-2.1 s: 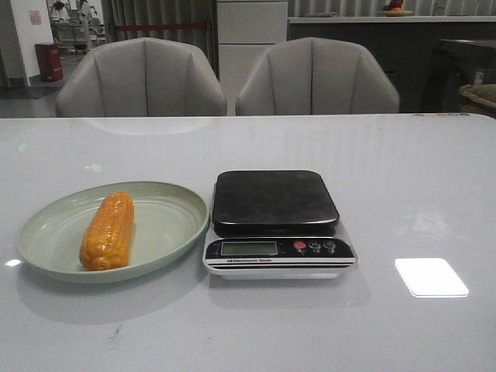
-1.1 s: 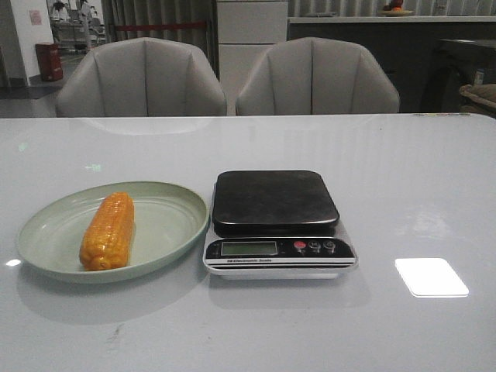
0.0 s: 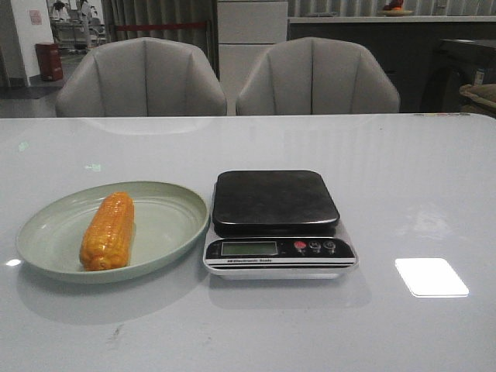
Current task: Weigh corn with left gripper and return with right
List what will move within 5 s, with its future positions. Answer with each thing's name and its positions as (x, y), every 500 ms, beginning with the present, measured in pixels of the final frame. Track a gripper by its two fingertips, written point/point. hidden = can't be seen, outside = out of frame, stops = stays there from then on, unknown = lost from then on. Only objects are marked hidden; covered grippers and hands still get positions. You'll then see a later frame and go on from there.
orange corn cob: (109, 231) (109, 231) (109, 231) (108, 231) (110, 227) (180, 194) (266, 172) (276, 192) stops
robot's left gripper: outside outside outside/(49, 115) (79, 203)/(132, 203) (99, 265)/(139, 266) (194, 181)/(222, 180) (275, 201)/(304, 200) (271, 211)/(319, 209) (238, 126)/(289, 121) (103, 20)/(158, 4) outside

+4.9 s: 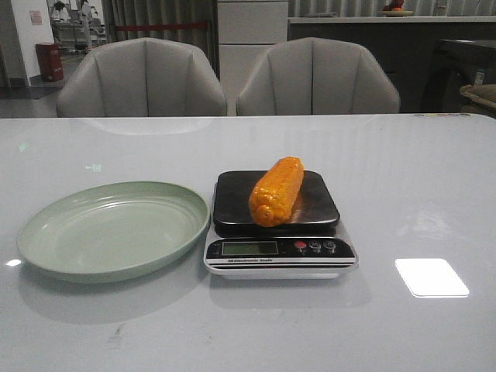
orange corn cob: (277, 191) (277, 191) (277, 191) (277, 191) (277, 191) (277, 191) (277, 191) (277, 191) (277, 191) (277, 191) (263, 186)
robot's right gripper: outside outside outside outside outside outside outside outside (289, 88)/(354, 101) (248, 147)/(307, 155) (243, 201)/(297, 207)

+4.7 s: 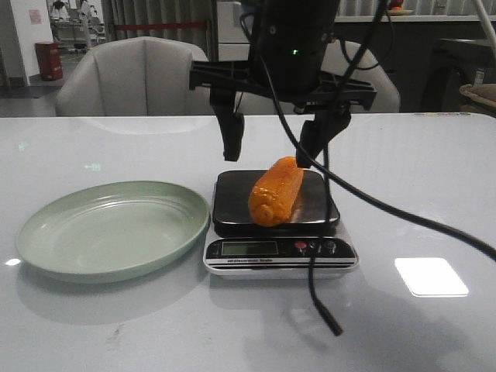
orange corn cob: (277, 191) (255, 183) (201, 187) (126, 214) (107, 231) stops
robot's right gripper: (237, 169)/(295, 176) (250, 210)/(293, 214) (159, 177)/(203, 183) (90, 237)/(137, 245) (85, 221)/(145, 226) (130, 143)/(190, 142) (246, 81)/(301, 83) (360, 62)/(420, 63) outside outside outside

